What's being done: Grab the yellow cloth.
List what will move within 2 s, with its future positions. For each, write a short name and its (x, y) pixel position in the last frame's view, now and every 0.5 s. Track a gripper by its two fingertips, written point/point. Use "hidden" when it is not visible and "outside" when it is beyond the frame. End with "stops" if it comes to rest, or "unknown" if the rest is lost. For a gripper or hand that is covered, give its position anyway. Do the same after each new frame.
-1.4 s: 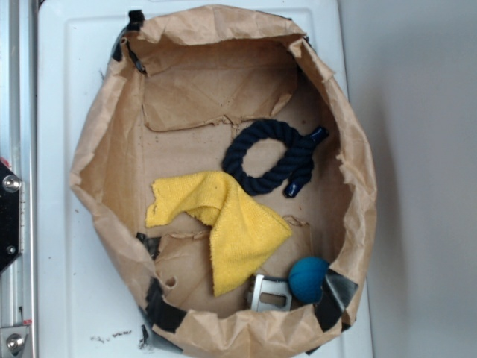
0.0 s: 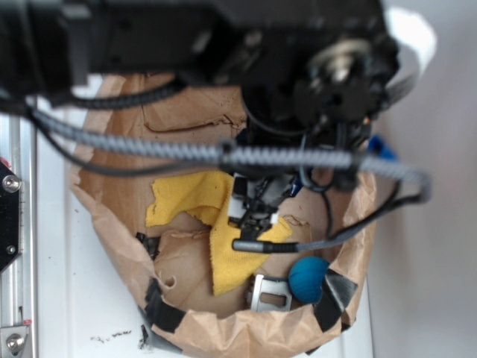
black robot gripper: (252, 220)/(277, 149) (244, 249)/(281, 185) (234, 254)/(270, 198) (241, 239)/(255, 218) (234, 257)/(243, 243)

